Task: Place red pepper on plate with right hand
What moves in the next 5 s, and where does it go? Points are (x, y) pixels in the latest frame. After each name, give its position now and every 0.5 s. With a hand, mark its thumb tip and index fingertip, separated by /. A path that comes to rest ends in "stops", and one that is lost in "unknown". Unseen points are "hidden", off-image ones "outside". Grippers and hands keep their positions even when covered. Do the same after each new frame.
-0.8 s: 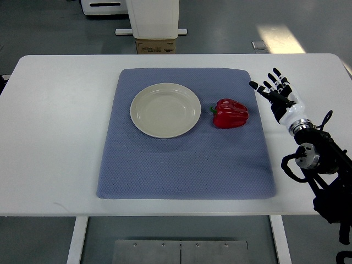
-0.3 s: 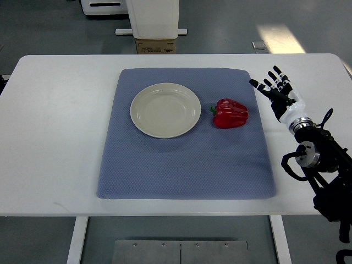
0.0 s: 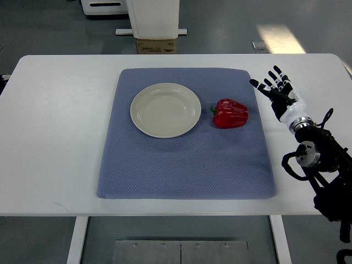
five-fingered robot hand: (250, 81)/(274, 67) (250, 80)/(274, 66) (250, 74)/(274, 59) (249, 70)/(273, 54) (245, 74)/(268, 53) (234, 86)/(252, 52) (221, 92)/(228, 48) (221, 110)/(214, 63) (226, 119)/(215, 74) (227, 124)/(214, 84) (225, 127)/(213, 95)

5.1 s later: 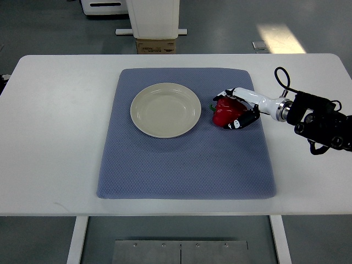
red bell pepper: (229, 113) (227, 99) (211, 75) (187, 84) (170, 93) (172, 101) (175, 107) stops
five-fingered robot hand: (224, 127)/(213, 99) (220, 113)/(212, 86) (204, 89)/(197, 61) (180, 98)/(172, 70) (163, 107)/(155, 79) (165, 116)/(158, 88) (167, 121)/(160, 79) (164, 110)/(159, 63) (185, 86)/(197, 46) (225, 70)/(248, 47) (238, 68)/(261, 54)

